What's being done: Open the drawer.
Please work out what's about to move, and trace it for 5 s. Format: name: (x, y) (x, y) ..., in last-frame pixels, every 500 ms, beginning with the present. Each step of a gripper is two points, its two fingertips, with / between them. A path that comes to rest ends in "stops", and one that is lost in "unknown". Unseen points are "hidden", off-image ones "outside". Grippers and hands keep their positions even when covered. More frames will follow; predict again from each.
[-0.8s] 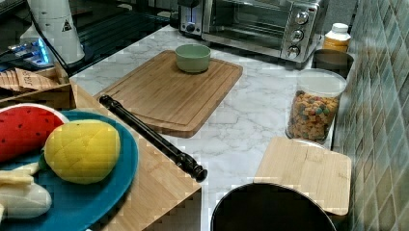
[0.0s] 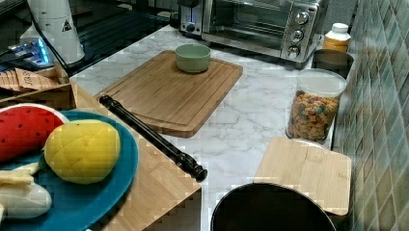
wooden drawer with black handle: (107, 162) (107, 162) (107, 162) (107, 162) (107, 162) (107, 162) (107, 162) (108, 162) (111, 160) (114, 159) (133, 149)
black robot gripper: outside outside outside (148, 90)/(187, 82) (139, 111)/(180, 102) (137, 123)/(179, 115) (139, 129)/(181, 125) (141, 135)/(182, 132) (143, 138)/(184, 134) (146, 140)/(186, 136) (163, 130)/(200, 129)

